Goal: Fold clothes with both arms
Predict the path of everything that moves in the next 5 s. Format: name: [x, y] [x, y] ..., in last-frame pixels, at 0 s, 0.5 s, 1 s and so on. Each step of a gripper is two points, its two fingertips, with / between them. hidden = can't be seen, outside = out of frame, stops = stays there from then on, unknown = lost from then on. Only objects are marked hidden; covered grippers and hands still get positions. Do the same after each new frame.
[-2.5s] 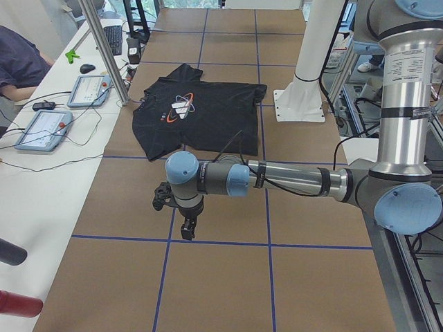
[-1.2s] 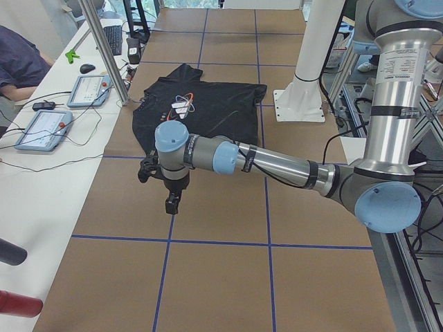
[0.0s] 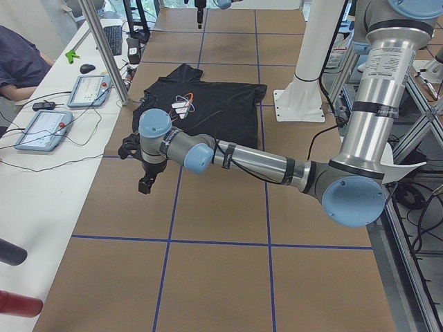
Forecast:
robot's right gripper: [200, 28]/[201, 22] [191, 44]/[192, 39] [187, 57]/[189, 52] [185, 60]/[187, 56] [184, 64]/[185, 60] [184, 65]/[186, 61] [185, 66]/[186, 62] [185, 64]/[186, 64] [181, 62]/[181, 61] [175, 64]/[175, 63] [170, 70]/[170, 70]

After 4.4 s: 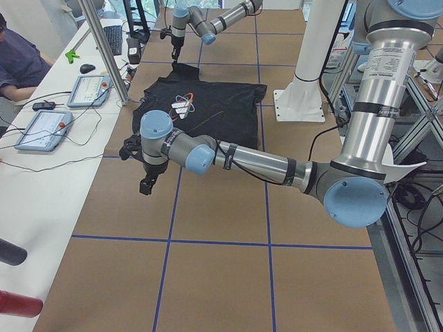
robot's left gripper: [149, 192]/[161, 173] [149, 192]/[162, 172] [150, 191]/[162, 172] [150, 192]/[162, 172] [150, 192]/[162, 172] [150, 192]/[162, 172] [147, 181]/[161, 163] [144, 163]/[155, 146] [141, 156]/[148, 139] [150, 157]/[152, 141] [146, 161]/[151, 146]
robot's right gripper: [175, 63]/[175, 63] [171, 69]/[171, 69] [168, 75]/[168, 75] [168, 80]/[168, 80] [169, 82]/[170, 82] [167, 84]/[170, 79] [163, 76]/[169, 68] [174, 59]/[177, 50] [189, 40]/[189, 32] [196, 28]/[195, 21] [196, 27]/[196, 20]

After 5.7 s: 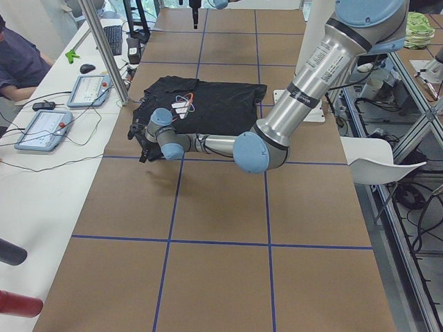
robot's left gripper: [142, 161]/[147, 148] [144, 160]/[149, 149] [146, 161]/[150, 151] [146, 162]/[150, 153] [147, 163]/[151, 154] [149, 162]/[152, 155] [150, 158]/[150, 158] [150, 148]/[151, 148] [160, 124]/[160, 124] [164, 114]/[164, 113] [165, 113]/[165, 110]

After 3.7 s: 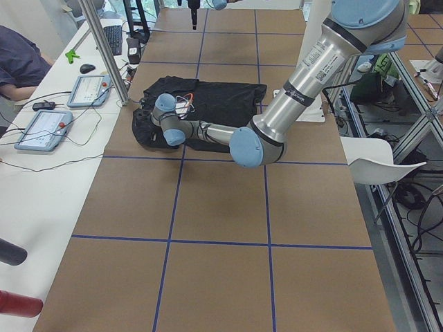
robot's left gripper: [153, 137]/[153, 137] [164, 117]/[164, 116] [164, 113]/[164, 113] [166, 111]/[166, 104] [175, 116]/[177, 101] [190, 130]/[193, 114] [205, 139]/[208, 123] [217, 150]/[220, 134] [238, 154]/[240, 138] [250, 154]/[251, 138] [252, 155]/[253, 145]
robot's right gripper: [195, 28]/[194, 21] [195, 28]/[194, 21] [195, 28]/[194, 21] [195, 28]/[194, 21] [195, 28]/[196, 21] [209, 34]/[211, 28] [226, 47]/[228, 41] [246, 58]/[248, 51] [255, 63]/[257, 56] stops

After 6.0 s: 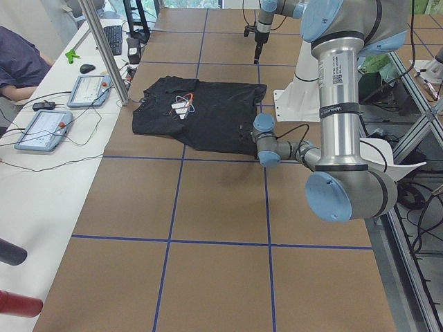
robot's right gripper: [256, 63]/[257, 56] [256, 63]/[257, 56] [256, 63]/[258, 56] [257, 66]/[259, 58] [261, 75]/[263, 67] [262, 81]/[264, 74] [262, 84]/[264, 78] [262, 85]/[264, 81] stops

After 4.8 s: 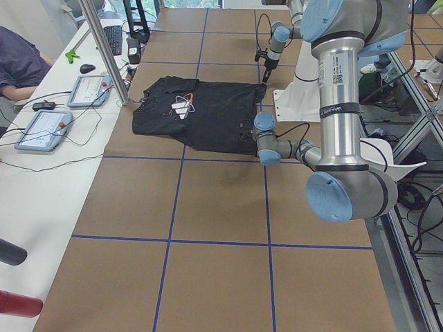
black printed T-shirt: [199, 113] [199, 113] [199, 113] [204, 112] [213, 109] [222, 108] [227, 108] [222, 108] [217, 108] [213, 109] [211, 109]
robot's left gripper: [256, 151]/[256, 151] [256, 151]/[256, 151] [256, 151]/[256, 151] [258, 145]/[258, 145] [275, 127]/[275, 127] [295, 111]/[295, 110] [286, 113]/[286, 113] [250, 115]/[250, 115] [224, 115]/[224, 115] [207, 111]/[207, 111] [194, 118]/[194, 118]
robot's right gripper: [263, 86]/[264, 83] [263, 87]/[264, 84] [263, 86]/[264, 85] [263, 81]/[264, 81] [271, 68]/[271, 68] [286, 56]/[286, 56] [273, 54]/[274, 54] [250, 58]/[250, 58] [237, 53]/[237, 53] [227, 52]/[227, 51] [215, 58]/[215, 58]

